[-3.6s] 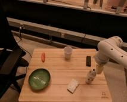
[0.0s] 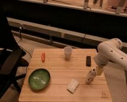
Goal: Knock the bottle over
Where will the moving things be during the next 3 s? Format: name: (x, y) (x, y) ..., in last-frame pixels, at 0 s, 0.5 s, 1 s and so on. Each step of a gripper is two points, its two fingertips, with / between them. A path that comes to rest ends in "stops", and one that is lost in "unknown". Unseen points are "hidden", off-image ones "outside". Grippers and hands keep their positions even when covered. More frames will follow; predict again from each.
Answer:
robot's right gripper: (98, 75)/(94, 60) (98, 75)/(94, 61) (98, 72)/(97, 64) (101, 70)/(101, 69) (100, 72)/(100, 71) (96, 73)/(96, 72) (93, 74)/(93, 73)

